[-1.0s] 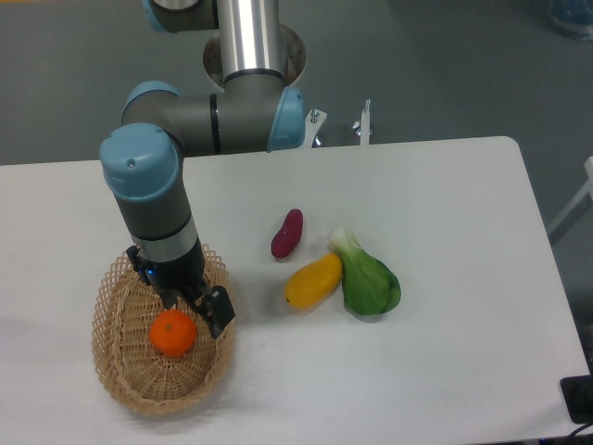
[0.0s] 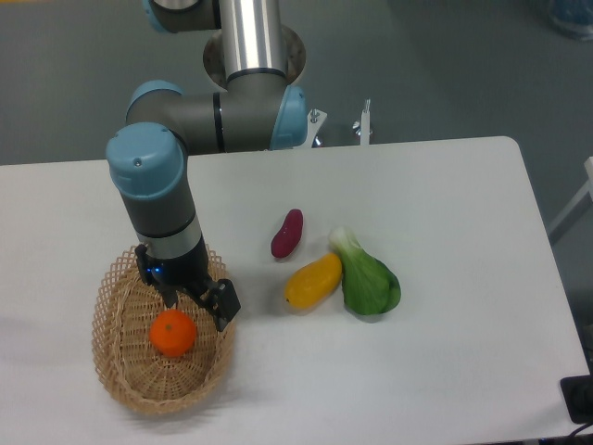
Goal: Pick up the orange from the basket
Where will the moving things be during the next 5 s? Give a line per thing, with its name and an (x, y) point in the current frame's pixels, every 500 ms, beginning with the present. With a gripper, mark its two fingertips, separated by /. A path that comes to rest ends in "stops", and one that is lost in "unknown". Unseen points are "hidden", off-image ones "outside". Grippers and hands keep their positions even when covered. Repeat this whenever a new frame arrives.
orange: (172, 333) (172, 333) (172, 333) (172, 333) (172, 333) (169, 333) (167, 332) (178, 331) (258, 315) (357, 291) (366, 291)
gripper: (222, 326)/(175, 304) (221, 318)/(174, 299) (196, 328)/(146, 312) (194, 335)/(144, 319) (194, 338)/(145, 324) (188, 341)/(147, 328) (185, 338)/(150, 327) (184, 340)/(150, 326) (279, 323)/(243, 306) (378, 298)/(341, 279) (383, 299)/(346, 280)

